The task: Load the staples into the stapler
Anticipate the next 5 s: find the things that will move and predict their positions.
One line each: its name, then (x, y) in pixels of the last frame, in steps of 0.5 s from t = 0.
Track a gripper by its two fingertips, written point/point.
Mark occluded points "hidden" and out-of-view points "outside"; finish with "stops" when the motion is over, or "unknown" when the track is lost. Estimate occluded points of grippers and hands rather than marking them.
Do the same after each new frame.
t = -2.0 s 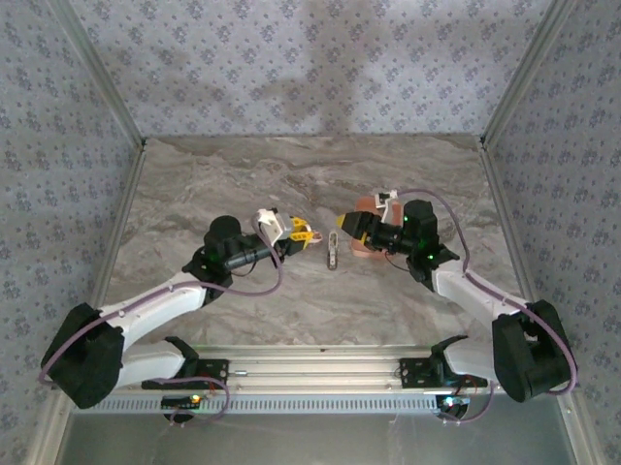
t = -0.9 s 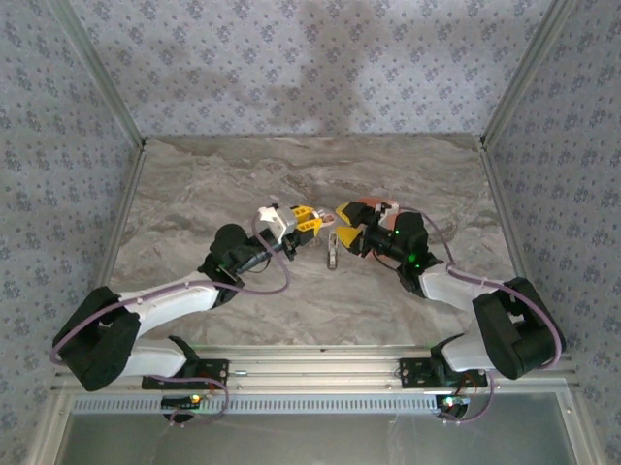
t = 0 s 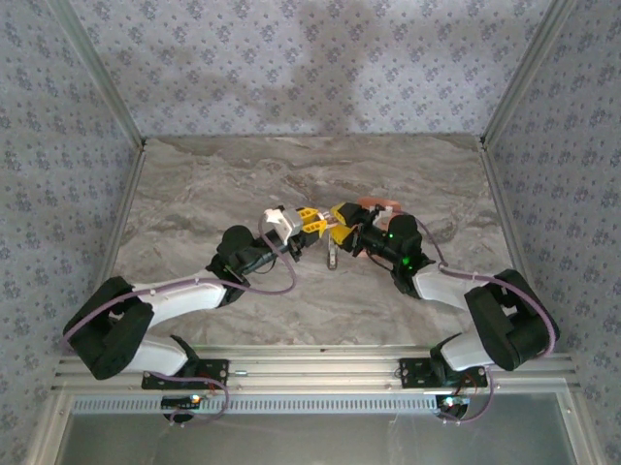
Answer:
pink stapler: (326, 221) (331, 225) (336, 229) (341, 233) (341, 244) (342, 256) (343, 267) (341, 267) stops
robot's left gripper: (320, 214)/(324, 220) (320, 214)/(324, 220) (319, 214)/(323, 219) (304, 207)/(320, 226) (286, 231)/(304, 248) (291, 241)/(308, 255) (297, 247)/(314, 259) (313, 253)/(328, 264) (325, 258)/(339, 266) (332, 255)/(345, 262) (339, 256)/(346, 260)
robot's right gripper: (332, 210)/(329, 224) (331, 213)/(330, 220) (332, 213)/(331, 218) (350, 217)/(352, 220) (358, 234)/(362, 235) (348, 242)/(352, 242) (344, 246)/(348, 245) (340, 246)/(344, 246) (340, 240)/(344, 239) stops

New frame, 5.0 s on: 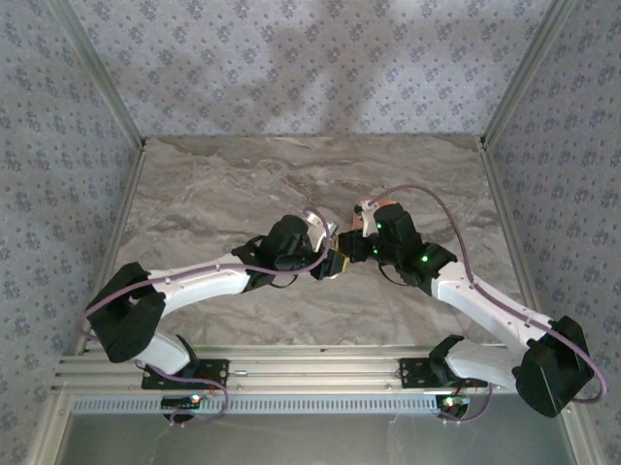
pink stapler: (340, 263) (323, 246) (308, 242) (301, 246) (301, 247) (301, 248) (306, 248) (309, 248) stops
robot's left gripper: (339, 256)/(346, 260) (329, 248)/(336, 251) (299, 241)/(307, 243) (294, 246)/(302, 246) (295, 247)/(303, 248) (294, 247)/(302, 248) (298, 247)/(305, 247) (302, 249)/(309, 249) (305, 247)/(315, 248) (295, 236)/(316, 237) (271, 234)/(298, 234)
robot's right gripper: (339, 238)/(343, 238) (335, 234)/(351, 231) (346, 232)/(363, 230) (352, 233)/(369, 233) (355, 234)/(372, 234) (355, 234)/(372, 233) (356, 233)/(372, 233) (357, 234)/(374, 234) (358, 236)/(375, 236) (364, 239)/(381, 240) (364, 247)/(382, 249)

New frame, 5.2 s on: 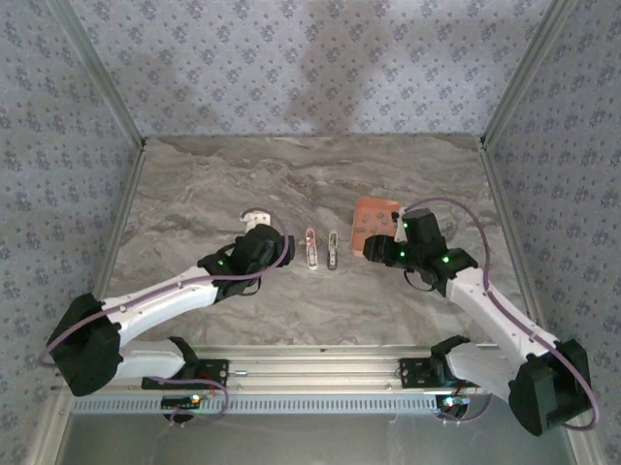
orange tray of staples: (376, 228) (376, 228) (376, 229) (377, 229) (386, 233) (393, 237) (394, 255) (391, 261) stops
strip of staples: (374, 229) hidden (375, 229) (375, 229) hidden hidden hidden hidden (385, 260) stops
robot's left gripper: (258, 239)/(286, 239) (238, 248)/(267, 245) (235, 251)/(264, 247) (236, 251)/(265, 248) (237, 245)/(266, 243) (241, 240)/(270, 238) (245, 237)/(274, 237) (244, 235)/(277, 234) (231, 236)/(263, 231) (241, 235)/(273, 232) (242, 233)/(274, 232)
robot's right gripper: (367, 247)/(384, 250) (362, 236)/(380, 240) (355, 217)/(370, 220) (352, 222)/(364, 223) (361, 231)/(369, 232) (368, 252)/(373, 252) (367, 269)/(372, 269) (363, 263)/(372, 264) (378, 247)/(392, 251) (385, 250)/(399, 254) (381, 249)/(391, 250)

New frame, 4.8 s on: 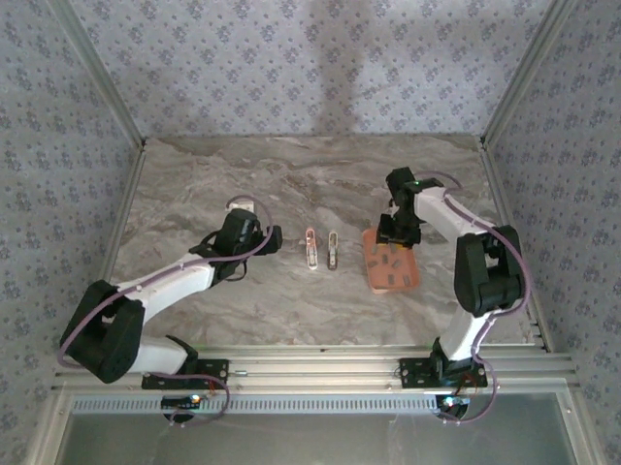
robot's right gripper: (383, 244)/(396, 247) (380, 256)/(388, 257) (380, 258)/(388, 258) (381, 253)/(389, 253) (381, 254)/(388, 254) (384, 254)/(388, 255) (389, 248)/(393, 248) (364, 240)/(368, 241) (340, 247)/(344, 247) (332, 250)/(336, 250) (332, 252)/(335, 252)

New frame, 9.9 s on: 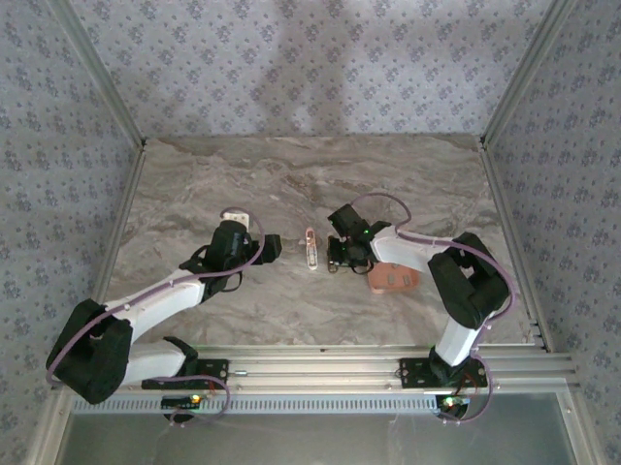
robot's left gripper: (244, 241)/(275, 239) (246, 240)/(276, 238) (247, 239)/(277, 238) (252, 240)/(282, 239) (256, 240)/(285, 240) (264, 234)/(292, 233) (269, 232)/(297, 230) (270, 236)/(298, 233) stops
robot's right gripper: (334, 258)/(339, 259) (334, 258)/(340, 259) (334, 258)/(341, 259) (333, 254)/(342, 255) (333, 250)/(342, 251) (354, 233)/(363, 236) (384, 251)/(394, 255) (389, 258)/(398, 263) (392, 258)/(401, 262) (393, 259)/(401, 262) (391, 252)/(399, 256)

